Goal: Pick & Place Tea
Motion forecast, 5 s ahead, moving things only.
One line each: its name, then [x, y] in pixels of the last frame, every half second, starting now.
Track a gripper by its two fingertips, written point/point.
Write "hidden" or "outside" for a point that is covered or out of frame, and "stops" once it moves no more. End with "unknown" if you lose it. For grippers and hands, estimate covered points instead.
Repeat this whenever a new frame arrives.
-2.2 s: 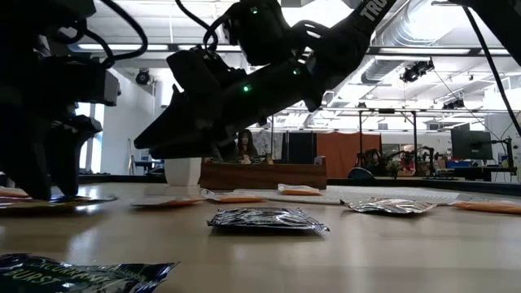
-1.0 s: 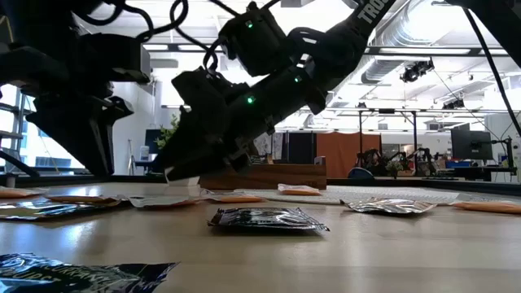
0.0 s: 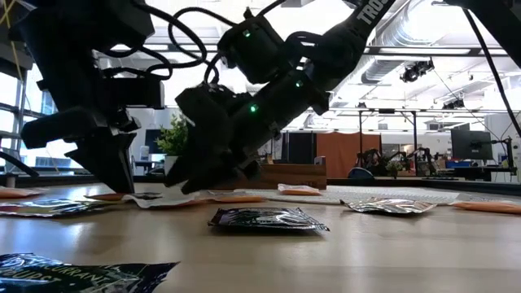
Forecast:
yellow and red tea packet: [121, 196] [122, 197] [136, 196] [152, 194] [157, 194] [194, 175] [250, 148] [256, 153] hidden hidden hidden
orange and white tea packet: [233, 196] [233, 196] [233, 196] [233, 196] [233, 196] [238, 196] [247, 195] stops
robot's left gripper: [121, 204]/[119, 205] [130, 194]/[128, 195] [118, 190]/[110, 198] [127, 201]/[123, 207] [138, 194]/[137, 199] [137, 184]/[135, 195] [142, 170]/[142, 182] [145, 173]/[148, 184] [146, 172]/[149, 184] [149, 172]/[151, 183] [166, 168]/[169, 177]
robot's right gripper: [166, 181]/[182, 189] [170, 181]/[186, 189] [167, 181]/[183, 190] [165, 185]/[181, 193] [173, 185]/[173, 185] [194, 188]/[194, 188] [246, 118]/[246, 118] [257, 140]/[257, 140] [257, 144]/[259, 143] [239, 105]/[242, 105] [330, 116]/[309, 122]

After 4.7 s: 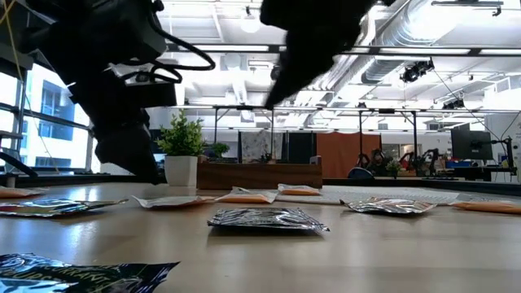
yellow and red tea packet: [388, 206] [388, 206] [389, 205] [383, 203] [308, 208] [282, 204] [271, 201] [264, 174] [257, 140] [260, 152] [262, 162]
robot's left gripper: [156, 170]/[158, 182] [175, 167]/[180, 174] [179, 162]/[185, 169] [178, 162]/[184, 170] [169, 166]/[173, 175] [166, 169]/[169, 178] stops
robot's right gripper: [265, 105]/[264, 108] [367, 144]/[334, 149] [382, 199]/[345, 200] [371, 241]/[349, 237] [318, 189]/[317, 189] [296, 180]/[289, 181] [296, 229]/[291, 222] [283, 186]/[282, 185] [264, 134]/[263, 133] [260, 147]/[260, 146] [263, 156]/[262, 151]

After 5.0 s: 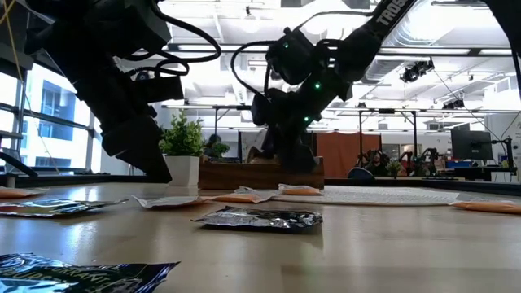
yellow and red tea packet: [52, 208] [52, 208] [52, 208] [53, 208] [54, 208] [76, 202] [127, 172] [175, 140] [188, 146] [202, 151] [228, 137]
robot's left gripper: [165, 171]/[168, 180] [161, 177]/[160, 187] [123, 176]/[107, 172] [112, 176]/[94, 174] [112, 192]/[72, 191] [103, 223]/[88, 227] [129, 170]/[129, 171] [195, 130]/[196, 130] [204, 133]/[205, 133] [209, 132]/[209, 132] [200, 134]/[205, 137]
robot's right gripper: [263, 156]/[262, 151] [261, 154]/[260, 145] [262, 143]/[262, 135] [240, 142]/[243, 135] [231, 137]/[235, 131] [227, 135]/[231, 130] [219, 128]/[224, 124] [206, 123]/[212, 127] [213, 131]/[220, 135] [216, 135]/[217, 136] [235, 150]/[235, 150]

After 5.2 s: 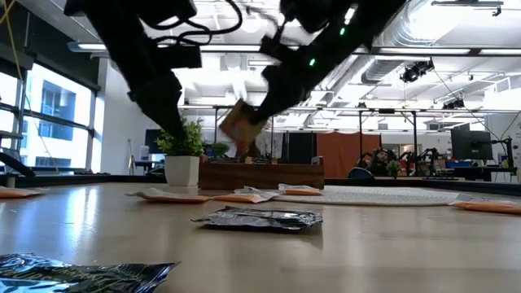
yellow and red tea packet: [243, 125] [269, 143] [271, 155] [270, 157] [269, 158] [269, 158] [268, 158] [266, 157] [264, 147] [270, 149] hidden
robot's right gripper: [254, 121]/[254, 121] [278, 138]/[278, 138] [280, 155]/[280, 155] [274, 149]/[275, 147] [267, 136]/[268, 134] [264, 126]/[265, 126] [278, 144]/[281, 143] [280, 158]/[282, 157] [273, 140]/[273, 140] [279, 138]/[279, 138] [278, 148]/[278, 147]

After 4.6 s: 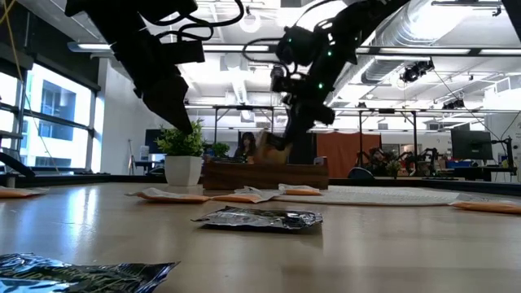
orange and white tea packet: [299, 190] [299, 190] [299, 190] [299, 190] [300, 190] [302, 189] [308, 173] [305, 133] [303, 150] [301, 164] [301, 164]
robot's right gripper: [283, 146]/[283, 146] [279, 148]/[278, 147] [274, 146]/[273, 143] [276, 149]/[275, 146] [288, 188]/[289, 183] [296, 200]/[296, 198] [295, 180]/[295, 180] [297, 129]/[297, 129] [298, 142]/[298, 140] [298, 144]/[297, 140] [358, 129]/[355, 129]

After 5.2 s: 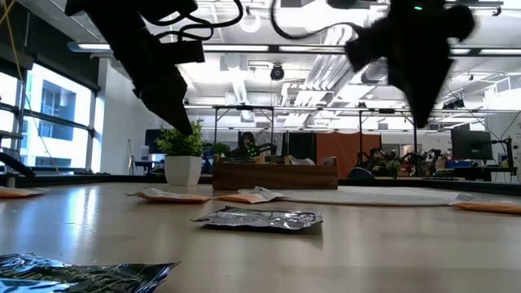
orange and white tea packet: [488, 205] [488, 205] [491, 203] [490, 198] [385, 152] [319, 135] [308, 154] [305, 164] stops
robot's left gripper: [187, 128]/[190, 133] [195, 123]/[200, 127] [220, 114]/[225, 112] [226, 111]/[230, 107] [226, 111]/[230, 107] [226, 111]/[230, 107] [227, 110]/[232, 106] [225, 112]/[229, 107] [177, 113]/[178, 111] [101, 116]/[104, 115] [85, 144]/[90, 145]
robot's right gripper: [424, 129]/[421, 129] [514, 178]/[509, 176] [513, 208]/[512, 204] [508, 213]/[507, 212] [398, 149]/[398, 149] [308, 109]/[308, 109] [311, 146]/[311, 146] [306, 151]/[305, 146] [251, 120]/[254, 120] [247, 189]/[252, 188] [251, 190]/[252, 189]

